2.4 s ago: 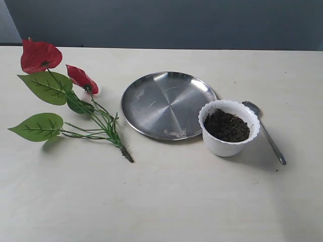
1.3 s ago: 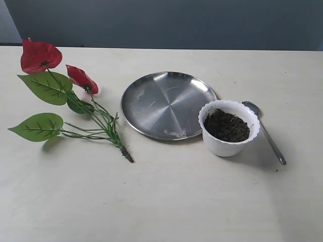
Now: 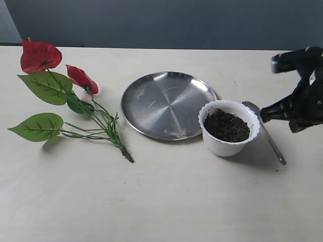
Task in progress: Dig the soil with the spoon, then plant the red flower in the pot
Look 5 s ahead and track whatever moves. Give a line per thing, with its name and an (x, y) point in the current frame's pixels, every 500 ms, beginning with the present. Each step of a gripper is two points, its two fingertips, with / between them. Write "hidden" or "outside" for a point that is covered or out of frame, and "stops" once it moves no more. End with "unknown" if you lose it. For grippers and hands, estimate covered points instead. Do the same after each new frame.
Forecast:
metal spoon: (264, 131) (264, 131) (264, 131) (264, 131) (264, 131) (264, 131) (264, 131) (257, 132) (276, 129) (266, 100) (249, 101)
white pot of soil: (229, 128) (229, 128) (232, 131) (224, 131) stops
robot's right gripper: (294, 127)/(294, 127) (273, 142)/(292, 138) (273, 157)/(290, 152) (273, 155)/(290, 149) (276, 145)/(293, 140) (273, 148)/(290, 142) (270, 157)/(286, 151) (273, 160)/(278, 159) (293, 151)/(299, 149) (319, 114)/outside (300, 108)/(301, 101)

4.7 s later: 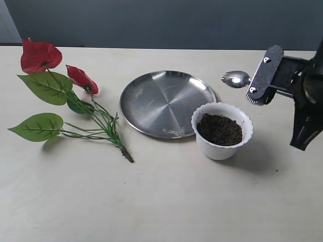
metal spoon: (262, 88) (245, 107) (243, 119) (242, 128) (247, 127) (229, 114) (159, 69) (153, 99) (157, 103) (159, 108) (159, 108)
robot's right gripper: (314, 108)/(317, 101) (297, 116)/(297, 109) (288, 135)/(288, 129) (291, 132)/(292, 125) (298, 136)/(300, 130) (293, 133)/(296, 127) (167, 98)/(171, 96) (162, 122)/(167, 121) (162, 120)/(170, 118) (128, 95)/(145, 87) (96, 115)/(111, 104)

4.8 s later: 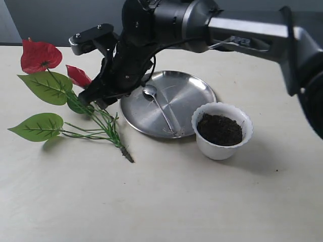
red flower with green leaves: (68, 99) (68, 99) (70, 104) (69, 44) (135, 26) (203, 40) (255, 32) (250, 33) (238, 48) (224, 50) (214, 60)
robot's right gripper: (99, 106)/(116, 96) (81, 127)/(95, 111) (100, 131)/(105, 126) (85, 54)/(91, 51) (157, 31)/(163, 29) (236, 60)/(241, 59) (315, 23)/(320, 25) (288, 45)/(292, 46) (241, 78)/(245, 78) (228, 80)/(231, 80) (215, 94)/(218, 93)

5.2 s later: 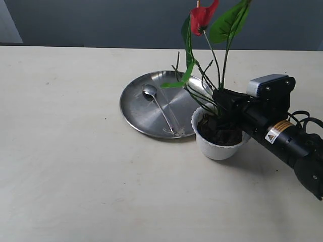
red flower with green leaves: (210, 63) (206, 64) (195, 68) (200, 67) (199, 67) (197, 68) (186, 69) (178, 70) stops
robot's right gripper: (215, 94)/(218, 93) (212, 96)/(217, 94) (206, 100)/(214, 97) (209, 101)/(217, 98) (209, 102)/(218, 100) (208, 105)/(216, 102) (203, 110)/(218, 105) (210, 113)/(225, 108) (228, 107)/(240, 104) (268, 108)/(268, 108) (305, 91)/(305, 91)

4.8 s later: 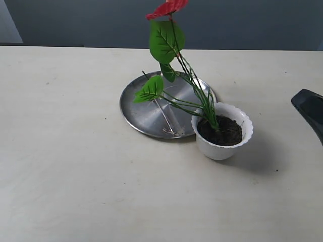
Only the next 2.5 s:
robot's right gripper: (299, 95)/(299, 95) (318, 92)/(318, 92) outside outside outside outside

